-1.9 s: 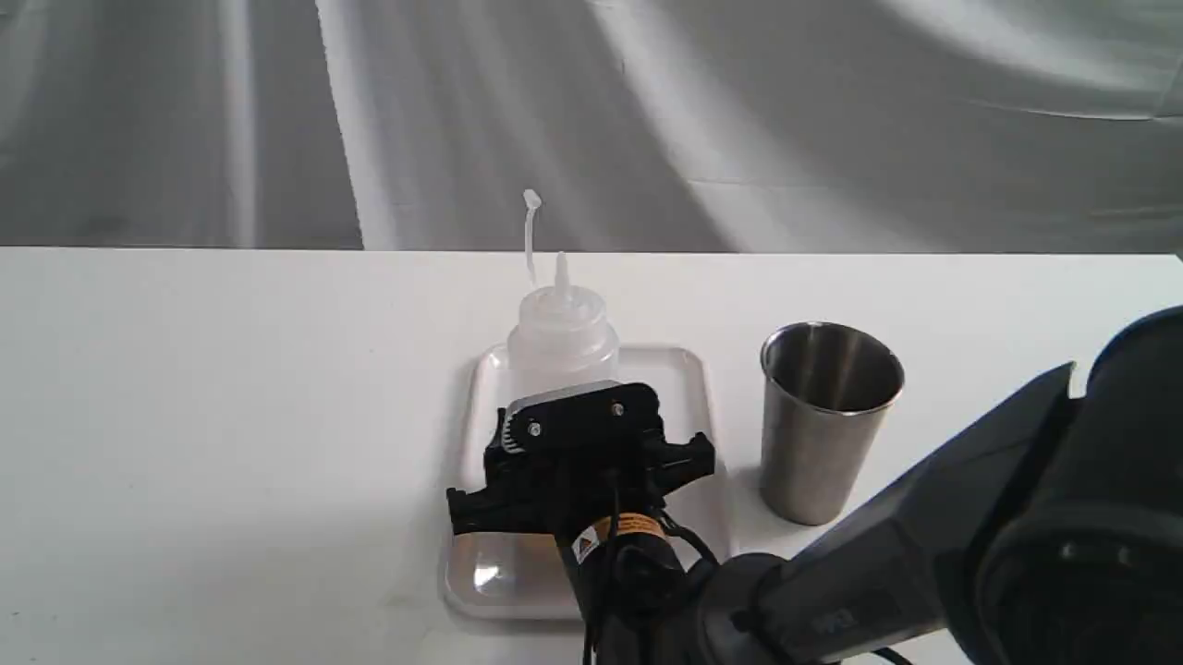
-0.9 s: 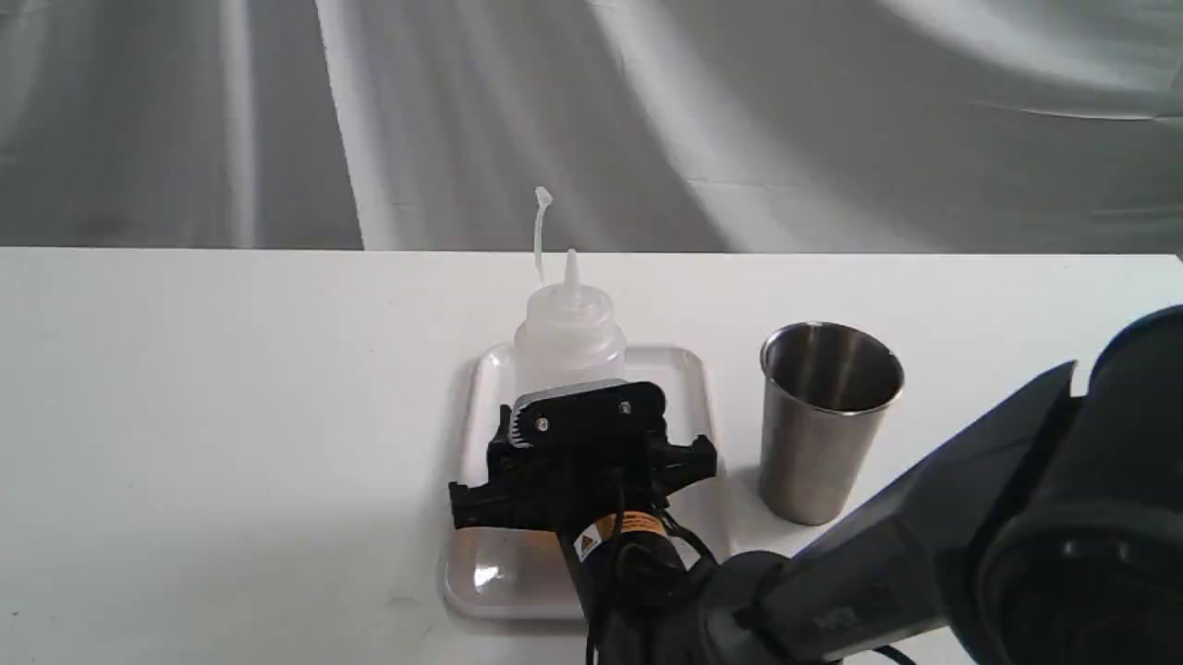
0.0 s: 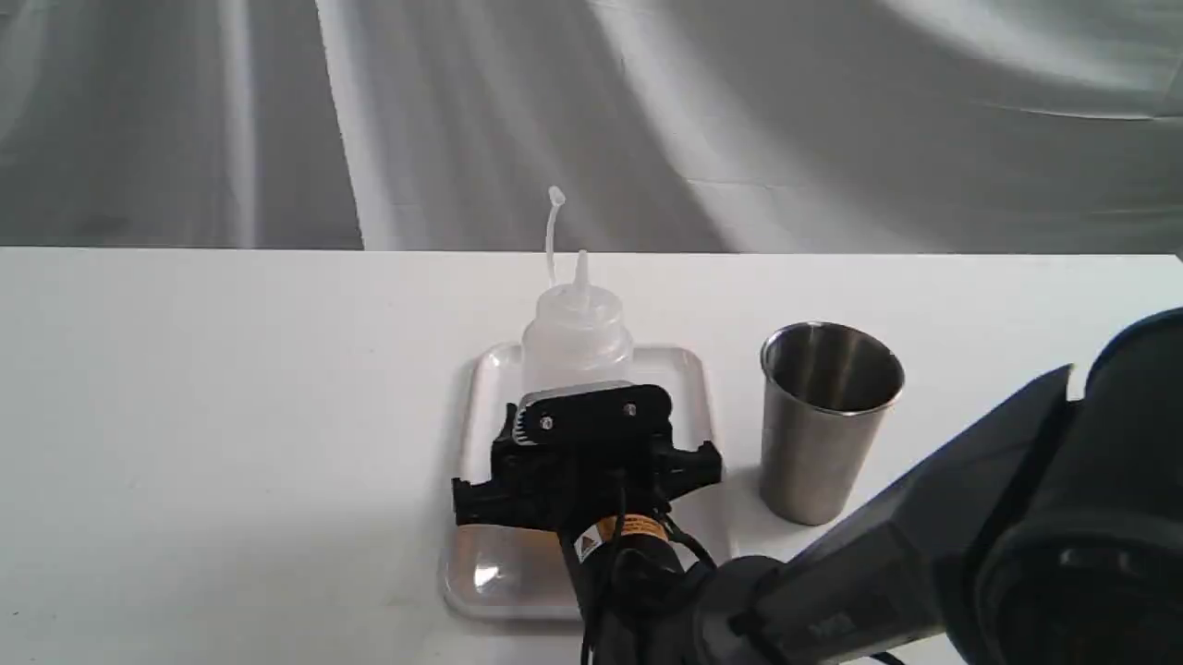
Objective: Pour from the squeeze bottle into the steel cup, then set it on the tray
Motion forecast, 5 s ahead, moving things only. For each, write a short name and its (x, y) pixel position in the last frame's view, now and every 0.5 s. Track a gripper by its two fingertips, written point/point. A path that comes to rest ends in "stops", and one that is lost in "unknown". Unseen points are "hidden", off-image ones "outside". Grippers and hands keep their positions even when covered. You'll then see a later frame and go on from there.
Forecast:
robot's right gripper: (517, 419)/(608, 405) (501, 421)/(641, 404) (495, 414)/(636, 394) (480, 406)/(629, 390) (474, 405)/(632, 392) (463, 441)/(644, 417) (445, 502)/(680, 471) (550, 485)/(819, 491) (640, 364)/(911, 411) (687, 289)/(985, 272) (575, 226)/(810, 106)

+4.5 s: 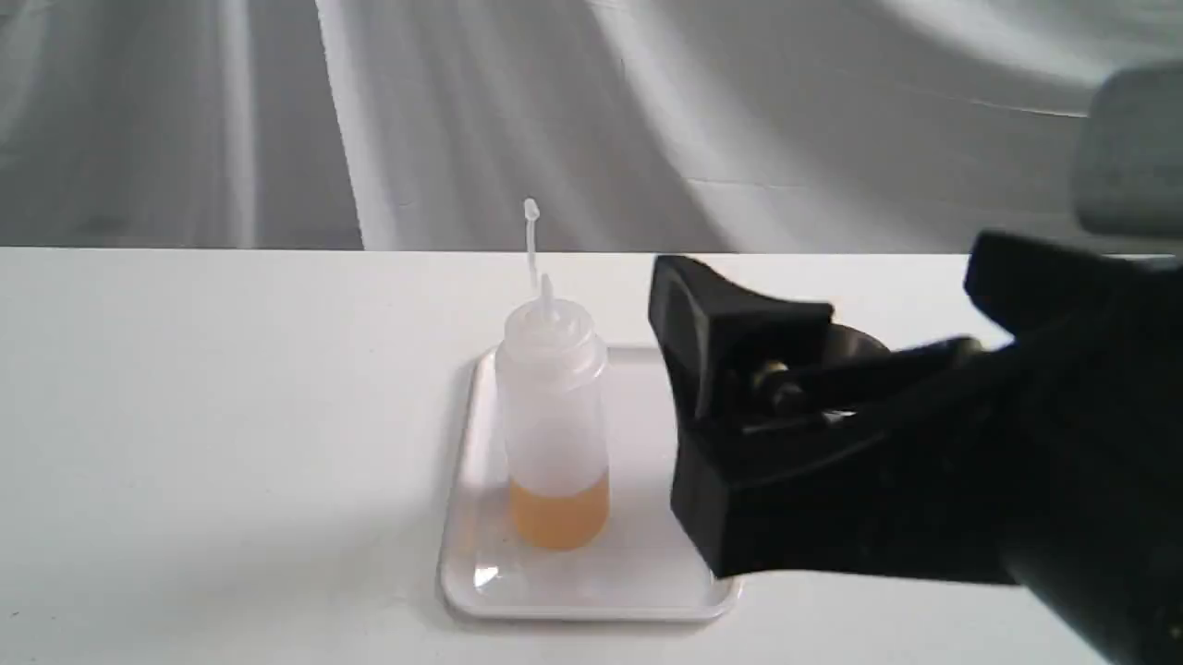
robot's right gripper: (687, 289)/(985, 272) (575, 226)/(810, 106) (894, 332)/(1079, 202) (1033, 462)/outside (1061, 586)/outside (1141, 616)/outside outside outside outside outside outside

